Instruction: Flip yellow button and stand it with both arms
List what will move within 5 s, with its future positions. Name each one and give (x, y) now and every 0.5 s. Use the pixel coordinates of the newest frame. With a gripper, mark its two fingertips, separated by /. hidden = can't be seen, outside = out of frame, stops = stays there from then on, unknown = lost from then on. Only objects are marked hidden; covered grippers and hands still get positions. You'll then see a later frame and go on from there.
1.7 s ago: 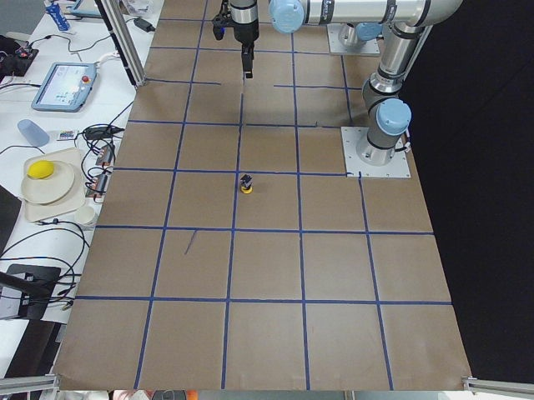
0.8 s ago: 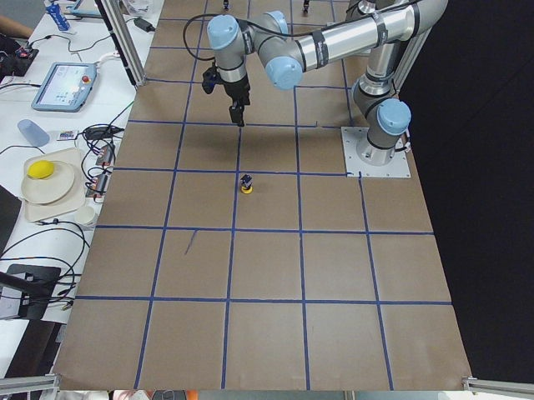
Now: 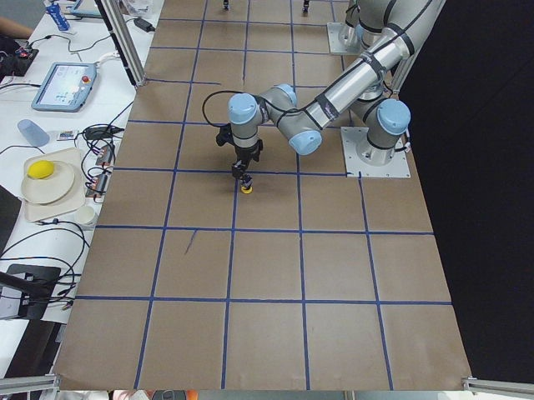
yellow button with black body: (246, 184) (245, 183) (243, 182) (242, 181) (247, 143) hidden hidden hidden hidden hidden hidden
robot's left gripper: (244, 180)/(256, 163) (241, 187)/(254, 172) (243, 188)/(252, 177) (241, 183)/(247, 176) (246, 144)/(249, 135) (252, 82)/(252, 72) (253, 29)/(251, 17) outside outside stops
robot's right gripper: (251, 2)/outside (251, 2)/outside (251, 1)/outside (251, 1)/outside (251, 1)/outside (252, 1)/outside outside outside outside outside outside

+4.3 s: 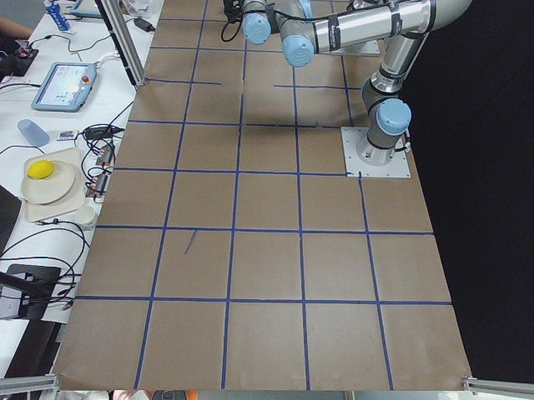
robot's left gripper: outside outside outside outside outside outside (251, 9)/outside (250, 32)/(246, 7) (253, 61)/(249, 38) (249, 77)/(248, 57) (246, 74)/(246, 56)
robot's right gripper: outside outside outside outside outside outside outside outside (262, 10)/(261, 10) (265, 7)/(260, 6) outside

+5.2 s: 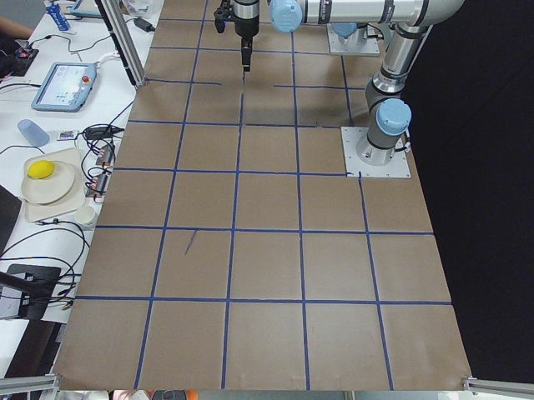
robot's left gripper: (246, 72)/(247, 55) (254, 70)/(255, 54) (259, 68)/(260, 52) (259, 66)/(261, 50) (259, 65)/(263, 49) (254, 68)/(256, 51) (249, 71)/(249, 54) stops
robot's right gripper: outside outside outside outside/(262, 1) (270, 2)/(265, 4) outside outside outside outside outside outside

